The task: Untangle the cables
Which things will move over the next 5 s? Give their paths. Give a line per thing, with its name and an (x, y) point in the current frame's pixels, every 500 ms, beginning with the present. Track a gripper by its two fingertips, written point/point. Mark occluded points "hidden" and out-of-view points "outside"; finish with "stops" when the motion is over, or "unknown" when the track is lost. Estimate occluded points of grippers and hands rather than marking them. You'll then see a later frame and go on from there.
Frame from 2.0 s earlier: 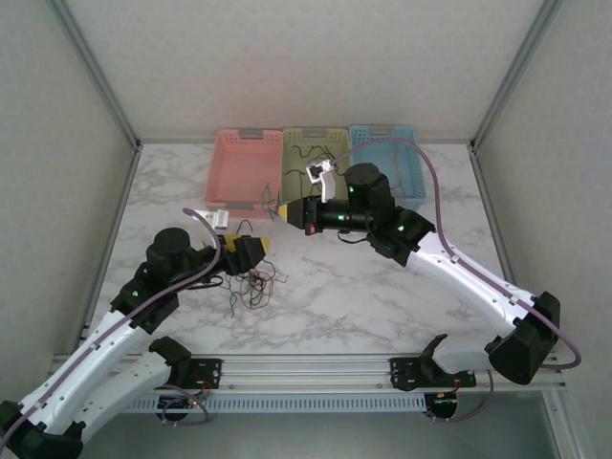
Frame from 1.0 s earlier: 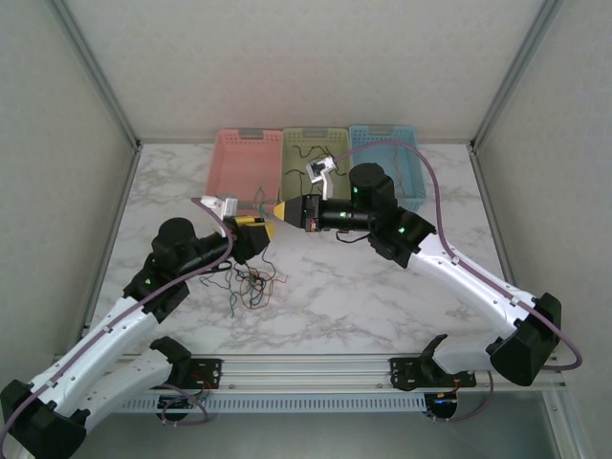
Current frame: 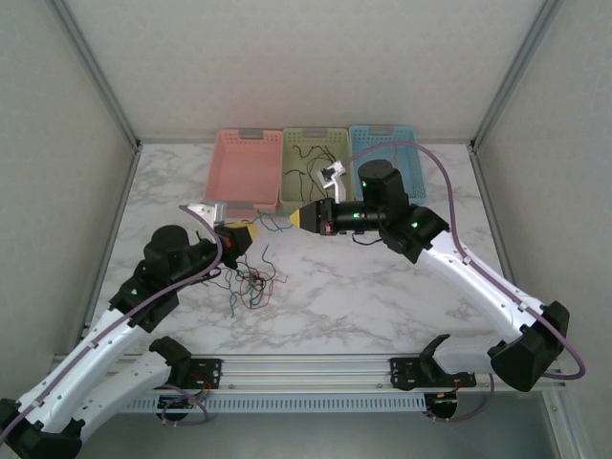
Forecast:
short green cable: (270, 221) (254, 229) (258, 249) (256, 254) (255, 254) (255, 254) (251, 237) (245, 208) (248, 197) stops
robot's left gripper: (246, 220)/(246, 220) (235, 222)/(235, 222) (237, 188)/(237, 188) (229, 233)/(231, 232) (208, 238)/(211, 237) (204, 241)/(207, 240) (203, 242)/(207, 241) (201, 242)/(206, 240) (194, 249)/(210, 243) (199, 266)/(222, 256) (215, 275)/(233, 265)
robot's right gripper: (291, 220)/(291, 220) (290, 206)/(290, 206) (289, 203)/(289, 203) (265, 249)/(275, 247) (245, 241)/(257, 234) (252, 251)/(259, 244) (260, 242)/(260, 242) (256, 200)/(257, 200) (250, 171)/(260, 168) (247, 181)/(260, 176) (272, 224)/(281, 221)

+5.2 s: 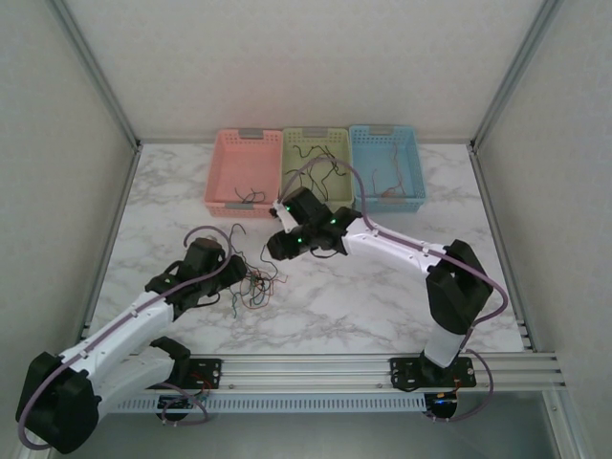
long black cable: (246, 258) (246, 258) (246, 258) (242, 260) (253, 264) (264, 268) stops
thin black cable: (244, 274) (244, 274) (244, 274) (244, 274) (256, 276) (266, 277) stops
red cable: (260, 287) (260, 287) (260, 287) (260, 288) (271, 286) (282, 288) stops
long green cable: (247, 288) (247, 288) (247, 288) (248, 291) (269, 288) (286, 286) stops
robot's left gripper: (219, 271)/(236, 262) (204, 268)/(220, 259) (198, 268)/(215, 259) (194, 268)/(212, 259) (204, 270)/(222, 261) (223, 270)/(244, 260) (239, 262)/(257, 252) (230, 268)/(249, 252) (236, 272)/(252, 257) (203, 275)/(225, 259) (212, 286)/(229, 275)
robot's right gripper: (268, 250)/(278, 246) (250, 278)/(260, 275) (242, 274)/(251, 271) (248, 278)/(250, 278) (263, 265)/(263, 264) (292, 271)/(293, 271) stops

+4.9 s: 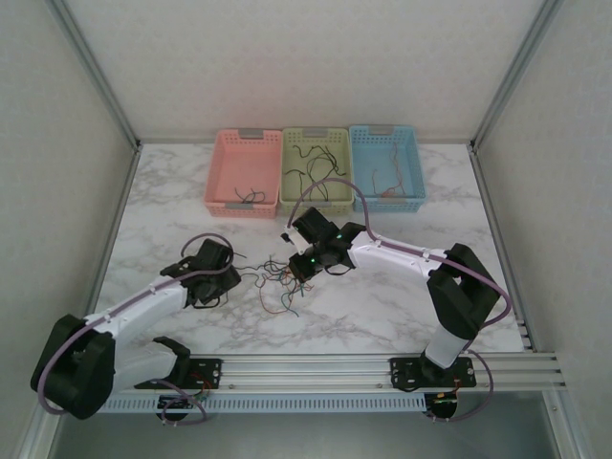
long black cable: (266, 269) (266, 269) (283, 260) (312, 247) (311, 247) (311, 247) (308, 246) (299, 243) (283, 236) (277, 233) (271, 231)
thin black cable: (268, 276) (268, 276) (283, 271) (308, 261) (308, 261) (308, 261) (307, 261) (302, 262) (296, 260) (292, 257) (288, 255)
red cable: (284, 289) (284, 289) (299, 282) (325, 271) (324, 271) (324, 271) (322, 272) (313, 275) (303, 274) (298, 270) (293, 267)
long green cable: (289, 286) (289, 286) (302, 279) (323, 269) (320, 270) (320, 270) (317, 271) (305, 278) (299, 284) (295, 283) (291, 281)
robot's left gripper: (210, 286)/(228, 274) (215, 284)/(222, 280) (213, 261)/(213, 261) (202, 240)/(202, 240) (257, 248)/(273, 239) (289, 236)/(301, 228) (301, 237)/(301, 237) (287, 211)/(288, 211) (266, 213)/(266, 213) (257, 212)/(257, 212) (254, 207)/(254, 206)
robot's right gripper: (291, 270)/(292, 270) (291, 271)/(292, 270) (304, 260)/(304, 260) (330, 250)/(330, 250) (326, 253)/(326, 253) (325, 253)/(326, 253) (326, 254)/(327, 254) (320, 254)/(331, 251) (317, 251)/(326, 244) (306, 272)/(313, 257) (290, 282)/(297, 267)

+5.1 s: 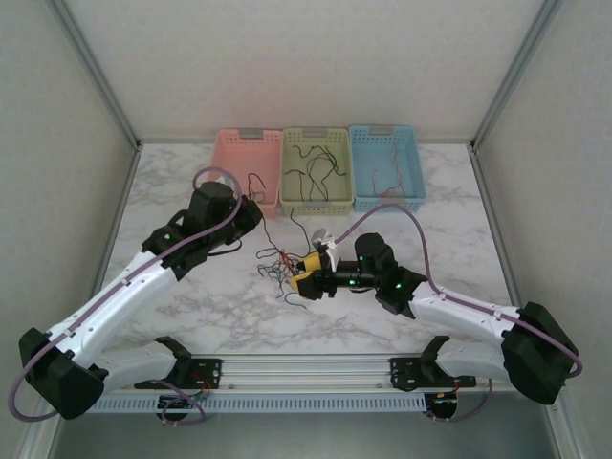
long black cable: (270, 230) (262, 221) (254, 212) (244, 207) (226, 216) (212, 226) (216, 236) (236, 244) (239, 247) stops
thin black cable: (287, 254) (282, 247) (277, 240) (269, 235) (249, 236) (232, 240) (237, 253) (262, 260) (264, 262) (267, 263) (274, 254)
red cable: (292, 266) (289, 258) (286, 250) (284, 243) (287, 238) (284, 239) (267, 263) (266, 273) (268, 273) (270, 273) (278, 264)
long green cable: (290, 281) (293, 275) (297, 270) (307, 262) (346, 250) (369, 245) (332, 261) (299, 256) (299, 258) stops
robot's left gripper: (253, 206)/(253, 206) (249, 201)/(249, 201) (247, 196)/(247, 196) (202, 179)/(203, 179) (166, 197)/(167, 197) (155, 203)/(156, 203) (175, 203)/(175, 202) (202, 205)/(202, 205) (208, 206)/(209, 206) (210, 209)/(211, 209) (206, 213)/(206, 213)
robot's right gripper: (289, 282)/(295, 267) (288, 288)/(295, 272) (291, 280)/(291, 280) (323, 249)/(323, 249) (381, 231)/(381, 231) (385, 239)/(385, 239) (356, 248)/(370, 247) (290, 260)/(299, 247) (269, 264)/(276, 248) (255, 251)/(264, 240) (266, 232)/(267, 232)

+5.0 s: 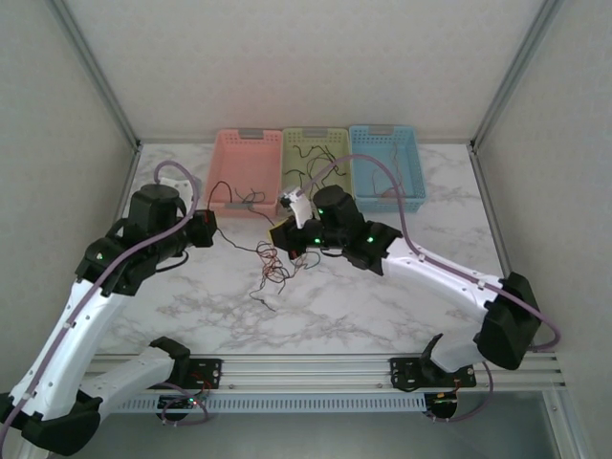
long black cable: (243, 247) (256, 240) (261, 237) (259, 243) (258, 242) (259, 230) (259, 221) (258, 218) (257, 214) (261, 214) (266, 216)
thin black cable: (274, 254) (302, 238) (313, 233) (308, 248) (302, 253) (302, 244) (305, 238) (309, 233) (313, 228) (328, 227) (346, 229)
red cable: (278, 264) (295, 244) (304, 236) (301, 248) (297, 253) (299, 243) (304, 236) (309, 231) (315, 227) (330, 226) (348, 228)
long green cable: (303, 259) (303, 257) (303, 256) (303, 257) (303, 257) (301, 255) (303, 254) (306, 253) (310, 253) (316, 250) (323, 247)
robot's left gripper: (206, 213)/(206, 213) (201, 225)/(201, 225) (200, 228)/(200, 228) (205, 225)/(205, 225) (204, 215)/(204, 215) (206, 205)/(207, 205) (206, 201)/(207, 200) (206, 199)/(206, 199) (196, 197)/(197, 197) (177, 198)/(178, 198) (176, 201)/(176, 200)
robot's right gripper: (266, 233)/(266, 232) (317, 208)/(317, 208) (341, 205)/(342, 206) (344, 209)/(345, 209) (331, 211)/(348, 208) (308, 241)/(320, 235) (290, 249)/(308, 242) (282, 229)/(298, 225) (303, 221)/(303, 221) (352, 218)/(352, 218) (363, 213)/(364, 213)

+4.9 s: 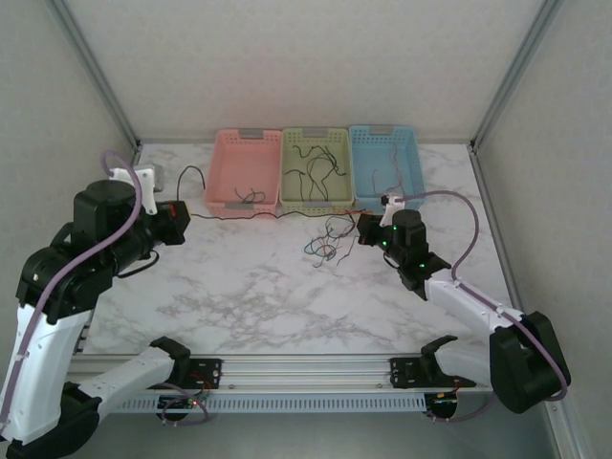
long black cable: (265, 215) (272, 221) (275, 222) (265, 240) (261, 228) (269, 167) (295, 153) (313, 163) (321, 167) stops
thin black cable: (345, 229) (349, 230) (348, 233) (360, 235) (371, 236) stops
red cable: (347, 228) (352, 230) (353, 229) (362, 228) (368, 230) (366, 235) stops
long green cable: (322, 247) (328, 248) (328, 248) (332, 250) (336, 253) stops
robot's left gripper: (175, 202)/(175, 202) (190, 200)/(190, 200) (205, 199)/(206, 198) (203, 221)/(203, 221) (194, 217)/(194, 217) (218, 137)/(218, 137) (249, 116)/(250, 116) (285, 159)/(286, 159) (293, 173)/(294, 173) (295, 177)/(298, 178) (277, 150)/(304, 157)
robot's right gripper: (360, 215)/(361, 215) (359, 222)/(362, 222) (347, 226)/(347, 226) (377, 217)/(378, 217) (390, 216)/(390, 216) (386, 224)/(387, 225) (386, 225)/(386, 225) stops

